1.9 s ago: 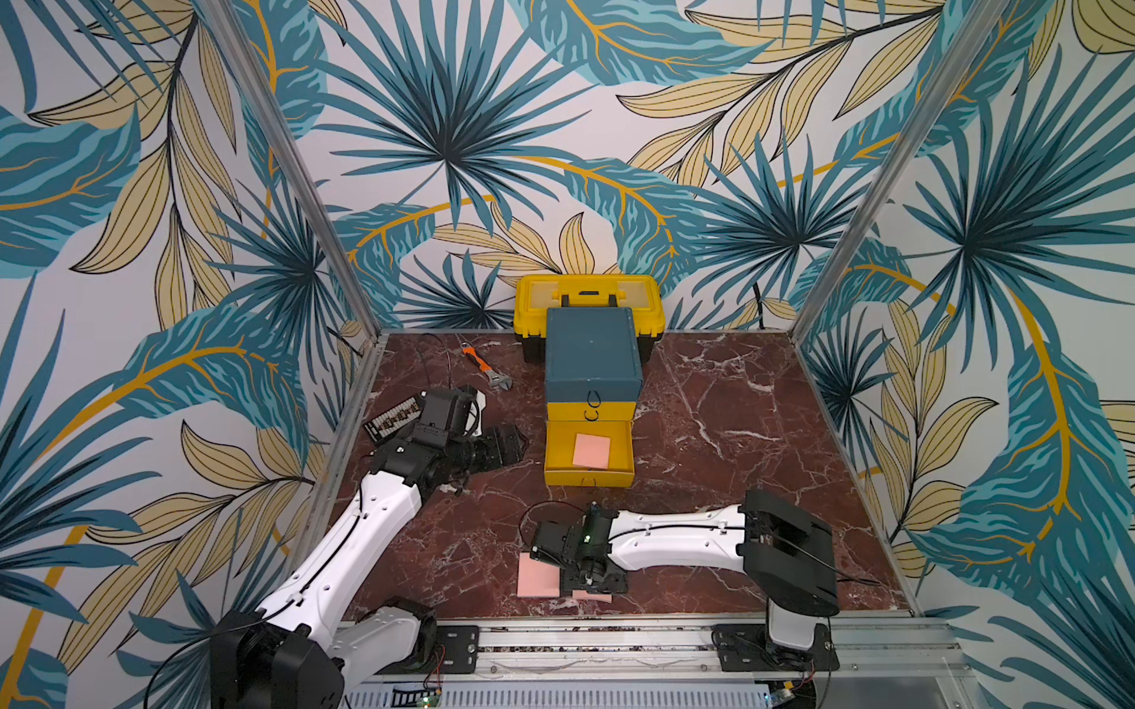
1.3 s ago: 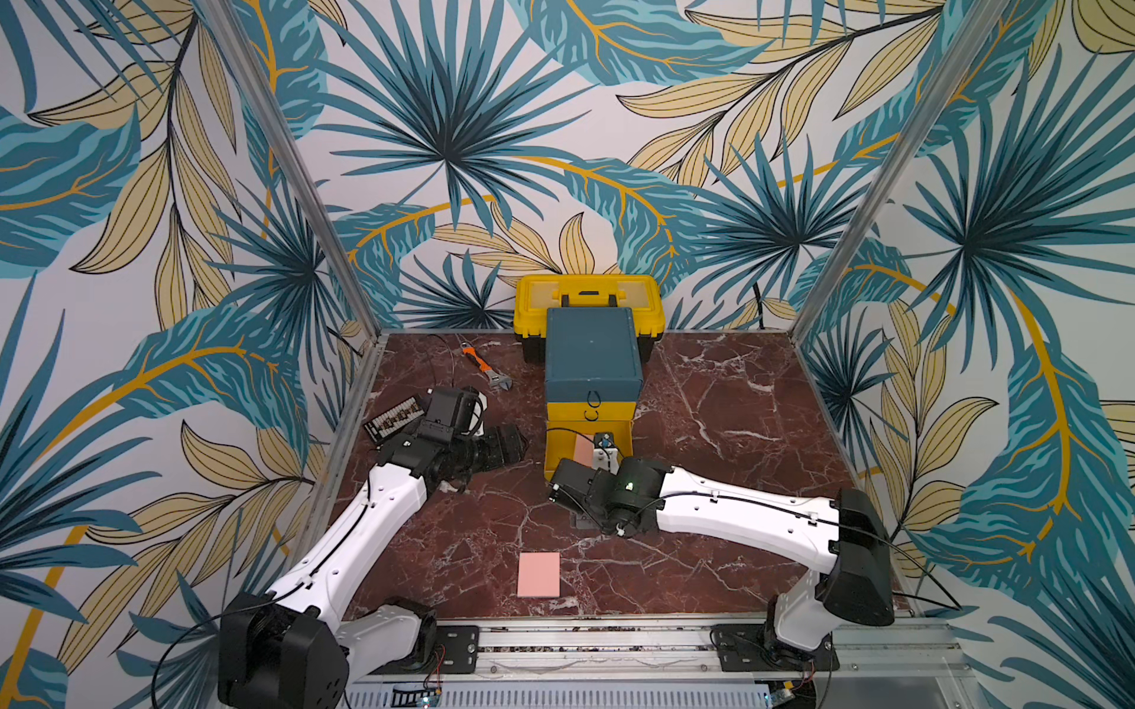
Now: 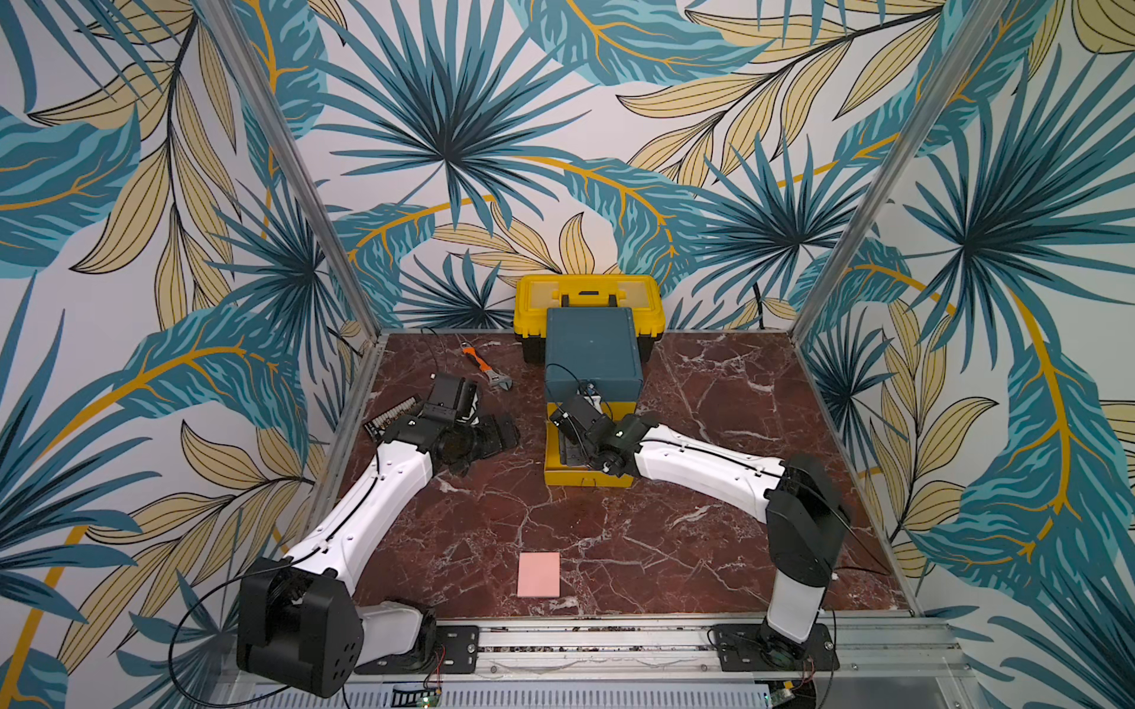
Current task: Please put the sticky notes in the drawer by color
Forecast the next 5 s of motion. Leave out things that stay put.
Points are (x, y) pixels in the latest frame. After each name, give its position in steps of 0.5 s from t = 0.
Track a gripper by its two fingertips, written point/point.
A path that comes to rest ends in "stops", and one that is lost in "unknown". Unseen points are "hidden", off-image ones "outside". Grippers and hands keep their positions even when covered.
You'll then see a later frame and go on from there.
left gripper: (516, 447)/(513, 422) (514, 445)/(511, 420) (514, 445)/(511, 420) (513, 444)/(509, 420) (506, 441)/(499, 419) (498, 442)/(488, 420) (492, 444)/(480, 423) stops
right gripper: (559, 459)/(599, 463) (556, 458)/(595, 463) (553, 459)/(593, 464) (554, 459)/(596, 465) (566, 459)/(609, 466) (558, 508)/(606, 511) (531, 559)/(587, 560) (512, 575)/(574, 578) (509, 582)/(571, 584) stops

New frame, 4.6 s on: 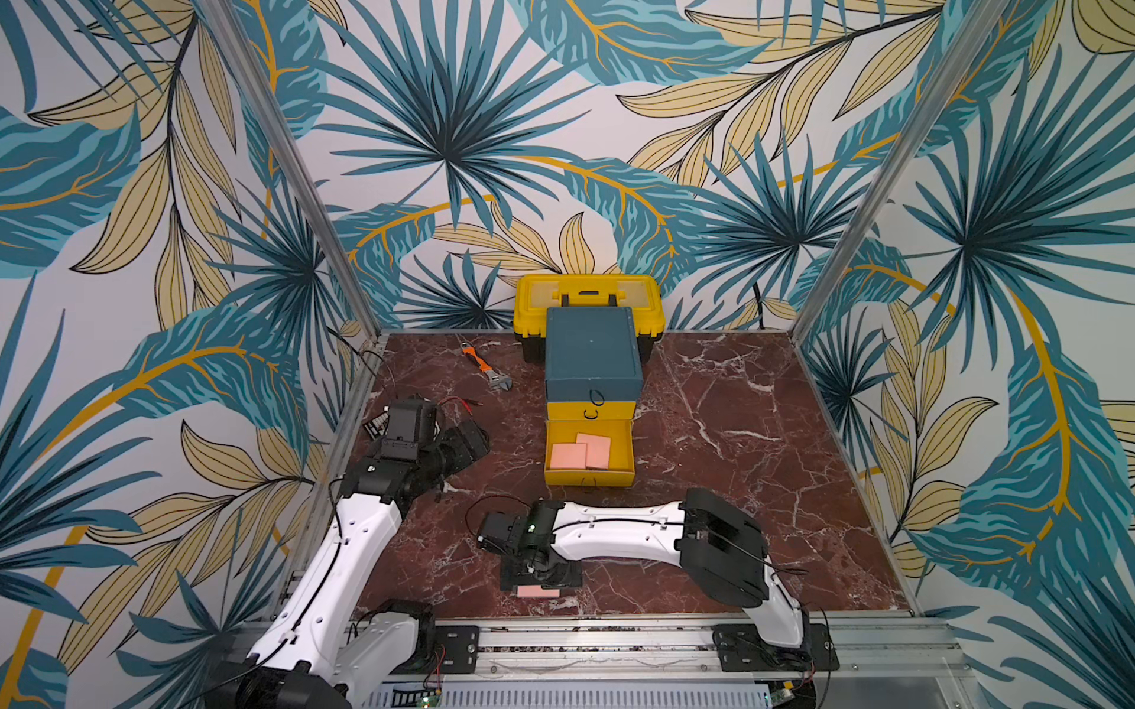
pink sticky note pad: (539, 574) (539, 574) (539, 574) (542, 570) hidden hidden hidden hidden hidden hidden (584, 454)
right gripper: (507, 587)/(569, 587) (508, 587)/(567, 587) (513, 586)/(564, 586) (517, 581)/(566, 581) (533, 546)/(581, 547) (555, 501)/(599, 503) (563, 478)/(605, 480) (562, 468)/(603, 471) (562, 465)/(603, 468) (561, 464)/(604, 468) (593, 476)/(629, 479)

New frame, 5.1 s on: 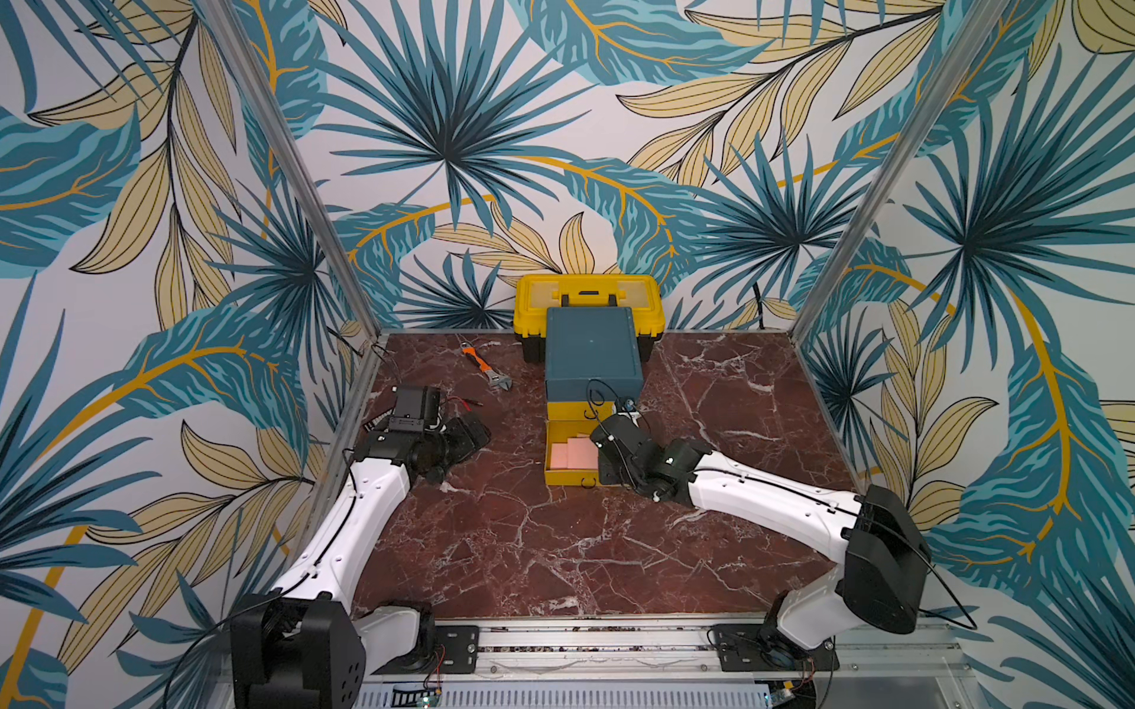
pink sticky note pad: (567, 457) (567, 457) (567, 457) (568, 449) (569, 436) (569, 426) (569, 420) hidden hidden hidden hidden
pink sticky note pad: (584, 454) (584, 454) (584, 454) (584, 446) (584, 432) (584, 425) hidden hidden hidden hidden hidden
yellow drawer: (589, 454) (589, 454) (589, 454) (589, 448) (591, 440) (591, 432) (591, 428) (591, 425) (593, 424) (597, 426) (601, 429)
right gripper: (601, 479)/(635, 482) (603, 508)/(632, 514) (594, 506)/(617, 515) (586, 489)/(607, 497) (578, 473)/(598, 480) (572, 461)/(592, 468) (566, 454)/(586, 458) (564, 449)/(584, 452) (568, 447)/(587, 450) (580, 450)/(599, 452) (596, 461)/(614, 463)

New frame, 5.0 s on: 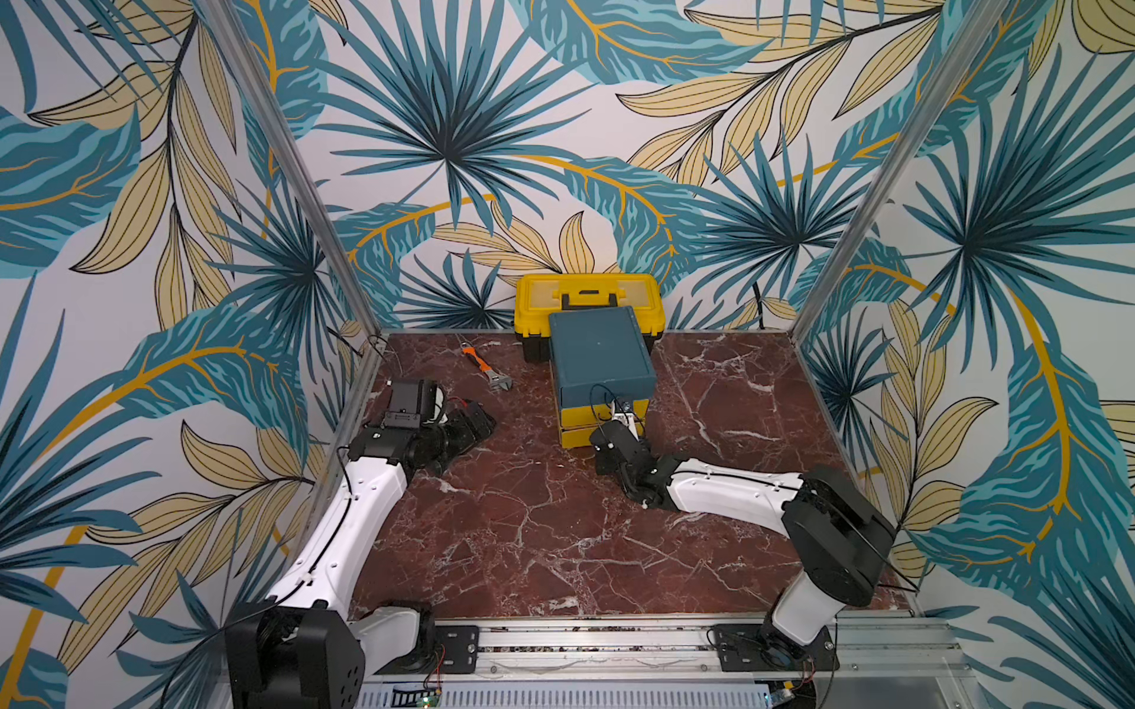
left gripper: (495, 427)/(481, 406) (495, 429)/(481, 408) (497, 429)/(482, 408) (497, 429)/(482, 408) (498, 430)/(483, 409) (498, 431)/(484, 409) (495, 426)/(483, 405) (485, 427)/(479, 403) (475, 436)/(473, 409) (472, 457)/(470, 430) (472, 454)/(470, 429)
right gripper: (596, 461)/(614, 463) (593, 458)/(611, 458) (591, 454)/(609, 454) (593, 454)/(611, 454) (593, 452)/(611, 452) (596, 450)/(611, 446) (618, 441)/(628, 425) (661, 430)/(667, 408) (703, 425)/(708, 402) (712, 434)/(715, 411) (709, 448)/(709, 425)

